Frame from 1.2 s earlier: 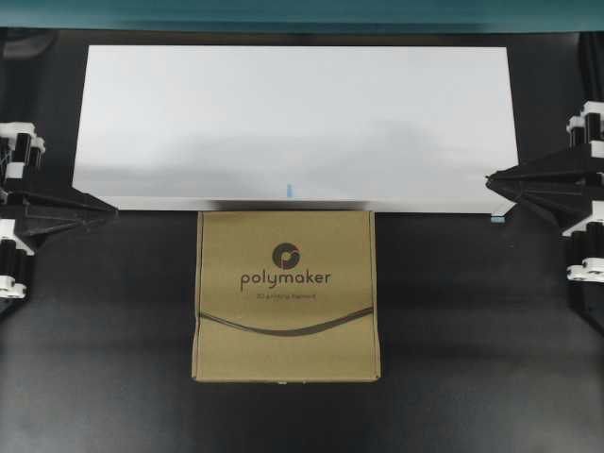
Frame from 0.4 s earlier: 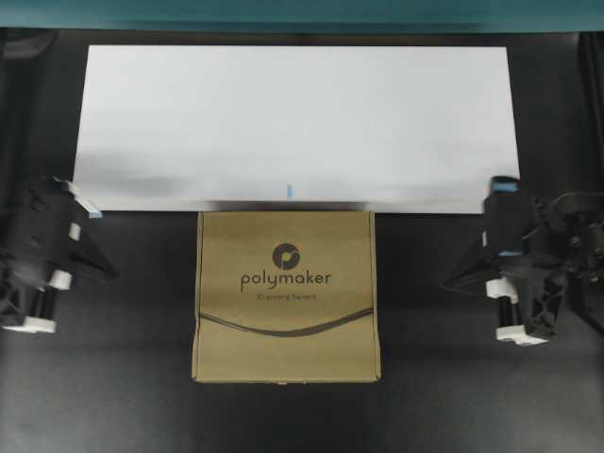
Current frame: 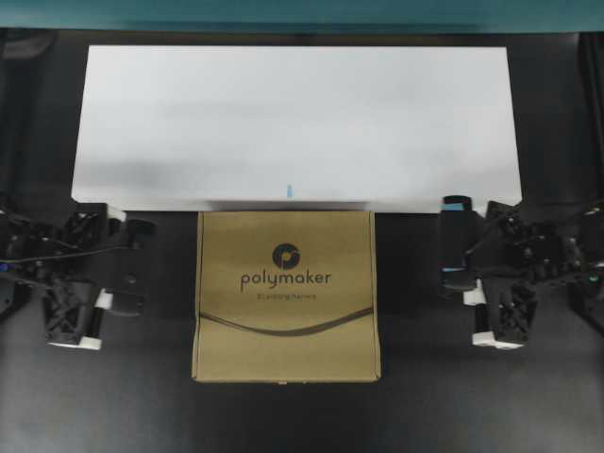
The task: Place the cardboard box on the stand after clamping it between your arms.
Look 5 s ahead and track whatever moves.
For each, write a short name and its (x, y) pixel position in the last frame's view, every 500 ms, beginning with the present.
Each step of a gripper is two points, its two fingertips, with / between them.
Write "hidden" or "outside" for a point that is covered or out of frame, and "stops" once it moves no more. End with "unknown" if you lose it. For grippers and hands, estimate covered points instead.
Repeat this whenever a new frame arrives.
brown cardboard box: (286, 296) (286, 296) (286, 296) (287, 295) (286, 284) (281, 252) (277, 234) (274, 184) (280, 143) (285, 110) (288, 112)
robot's left gripper: (149, 288)/(147, 294) (180, 270)/(169, 331) (210, 281)/(201, 337) (219, 279)/(211, 335) (213, 269)/(205, 329) (195, 227)/(189, 295) (197, 204)/(197, 268) (204, 157)/(204, 219) (209, 94)/(213, 154) (220, 72)/(228, 129) (218, 63)/(227, 119)
robot's right gripper: (436, 306)/(436, 297) (414, 337)/(411, 278) (382, 339)/(381, 284) (362, 340)/(361, 285) (364, 337)/(364, 279) (376, 309)/(376, 244) (365, 289)/(365, 225) (349, 233)/(351, 172) (347, 171)/(351, 113) (351, 149)/(355, 94) (355, 143)/(362, 90)

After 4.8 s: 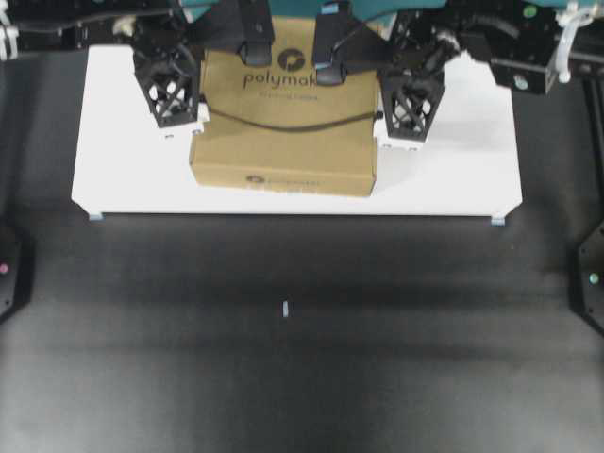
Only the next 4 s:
brown cardboard box: (288, 108) (289, 117) stops
robot's left gripper: (219, 64)/(229, 119) (204, 74)/(215, 130) (193, 78)/(203, 136) (146, 101)/(156, 168) (108, 185)/(102, 257) (80, 204)/(64, 276) stops
robot's right gripper: (352, 144)/(357, 90) (362, 147)/(369, 94) (369, 140)/(381, 87) (387, 182)/(399, 126) (424, 260)/(424, 197) (480, 302)/(466, 233) (510, 296)/(492, 226) (509, 291)/(494, 223) (516, 288)/(501, 221)

